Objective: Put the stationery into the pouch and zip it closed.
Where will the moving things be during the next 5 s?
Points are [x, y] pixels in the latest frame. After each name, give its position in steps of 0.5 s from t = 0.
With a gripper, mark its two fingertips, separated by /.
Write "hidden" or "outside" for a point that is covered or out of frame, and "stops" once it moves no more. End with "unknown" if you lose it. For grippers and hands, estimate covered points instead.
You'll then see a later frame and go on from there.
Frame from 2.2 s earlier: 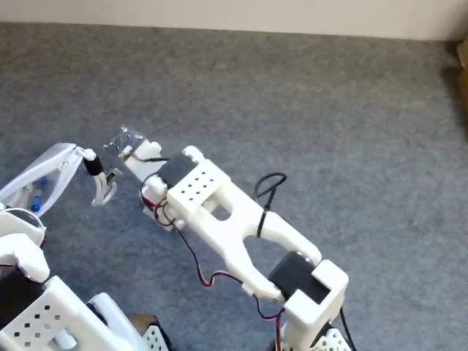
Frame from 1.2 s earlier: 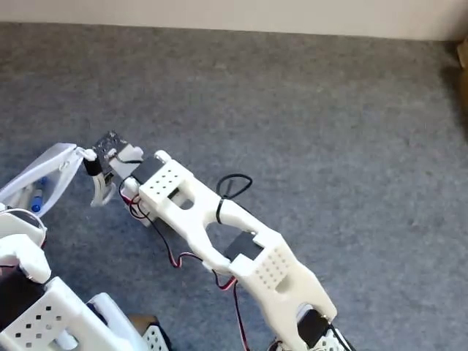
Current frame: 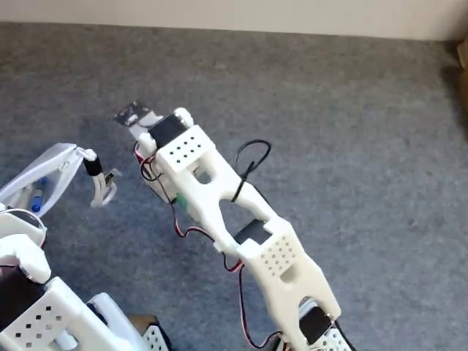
translucent zip pouch: [37, 184] [53, 178] [70, 173] [107, 165] [131, 170] [152, 177] stops
green and white glue stick: [186, 196] [204, 214] [222, 231] [218, 183] [234, 164] [249, 153] [256, 156] [235, 171] [168, 225] [162, 200] [156, 180]
blue pen: [39, 192] [55, 188] [71, 183] [107, 175] [129, 180] [150, 185] stops
cream pen: [24, 197] [39, 190] [54, 184] [88, 173] [114, 175] [140, 176] stops
left gripper: [4, 208]/[10, 211] [18, 199]/[23, 201] [31, 189]/[37, 192] [64, 178]/[70, 180] [85, 177]/[90, 179] [102, 177]/[108, 178] stops
right gripper: [178, 201]/[194, 190] [197, 218]/[212, 207] [215, 235]/[231, 224] [212, 195]/[230, 187] [224, 172]/[245, 168] [239, 157]/[261, 156] [243, 159]/[266, 156] [218, 173]/[246, 168] [155, 234]/[179, 212] [150, 208]/[171, 187] [145, 187]/[163, 167]

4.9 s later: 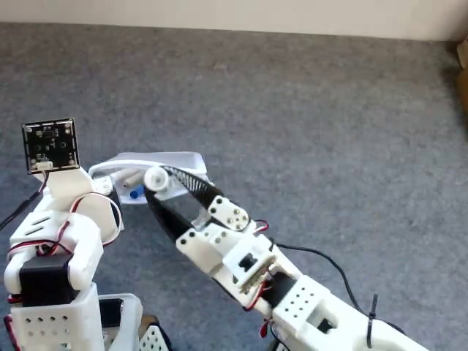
right gripper: [146, 188]/[164, 167] [144, 184]/[162, 162] [145, 188]/[169, 157] [154, 199]/[177, 168] [169, 217]/[189, 187] [190, 209]/[212, 186] [200, 200]/[224, 181] [198, 201]/[221, 181] [197, 200]/[219, 179] [197, 201]/[220, 181] [195, 199]/[215, 182]

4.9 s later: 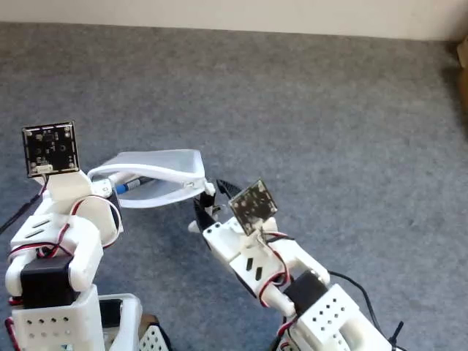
translucent zip pouch: [149, 177] [148, 179] [157, 176] [176, 177] [168, 202] [160, 217] [150, 200] [142, 190] [134, 181] [137, 161] [216, 152]
blue pen: [145, 179] [143, 181] [150, 178] [169, 187] [168, 217] [166, 235] [162, 206] [160, 192] [155, 183] [135, 162] hidden
cream pen: [129, 175] [127, 177] hidden hidden hidden hidden [147, 176] [131, 180] [117, 184] [112, 166] hidden
left gripper: [98, 178]/[104, 180] [97, 179]/[102, 181] [104, 174]/[122, 174] [131, 166]/[177, 169] [182, 156]/[231, 175] [206, 148]/[259, 179] [133, 153]/[190, 174] [105, 179]/[160, 195] [78, 200]/[134, 211] [61, 174]/[119, 176] [129, 146]/[184, 155]
right gripper: [195, 199]/[217, 181] [195, 199]/[205, 186] [205, 217]/[218, 208] [203, 242]/[219, 229] [200, 258]/[212, 242] [197, 263]/[206, 245] [195, 227]/[205, 208] [184, 193]/[195, 179] [175, 165]/[186, 156] [197, 181]/[209, 170] [213, 231]/[225, 219]

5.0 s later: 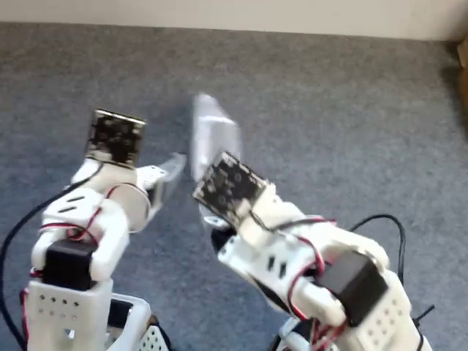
translucent zip pouch: [216, 152] [267, 195] [277, 192] [279, 192] [280, 189] [277, 180] [276, 177] [278, 179] [292, 201] [296, 209] [296, 209]
green and white glue stick: hidden [225, 177] [228, 186] [228, 187] [228, 187] [228, 186] [227, 186] [227, 185] [247, 199] [252, 207] [252, 208]
blue pen: hidden hidden [272, 203] [274, 204] [275, 199] [272, 189] hidden [282, 173] [309, 198] [316, 207] [317, 208]
cream pen: hidden [261, 176] [265, 182] [267, 183] [267, 182] [266, 175] [264, 172] [261, 172] [276, 181] [285, 187] [287, 188]
left gripper: [129, 146]/[184, 155] [180, 160]/[225, 189] [199, 186]/[233, 233] [231, 197]/[258, 249] [252, 202]/[261, 219] [255, 201]/[259, 208] [254, 199]/[258, 205] [259, 199]/[263, 205] [232, 189]/[252, 217] [155, 178]/[196, 196] [122, 193]/[152, 199]
right gripper: [213, 231]/[225, 219] [232, 243]/[247, 231] [255, 234]/[271, 223] [261, 236]/[276, 226] [262, 238]/[277, 227] [277, 213]/[294, 205] [341, 165]/[362, 160] [375, 158]/[397, 155] [397, 201]/[421, 200] [376, 225]/[408, 225] [334, 228]/[364, 227]

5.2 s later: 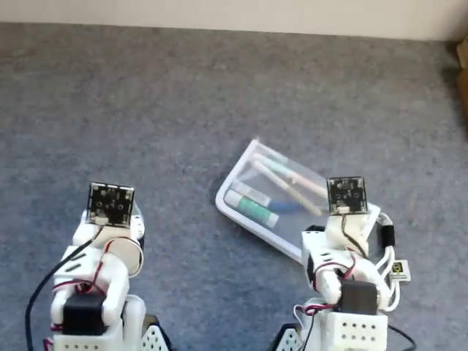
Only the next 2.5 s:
left gripper: [115, 201]/[136, 203] [122, 214]/[137, 216] [129, 228]/[138, 229] [133, 235]/[139, 237] stops
right gripper: [316, 227]/[344, 226] [306, 229]/[327, 228] [296, 231]/[310, 230] [290, 233]/[300, 232] stops

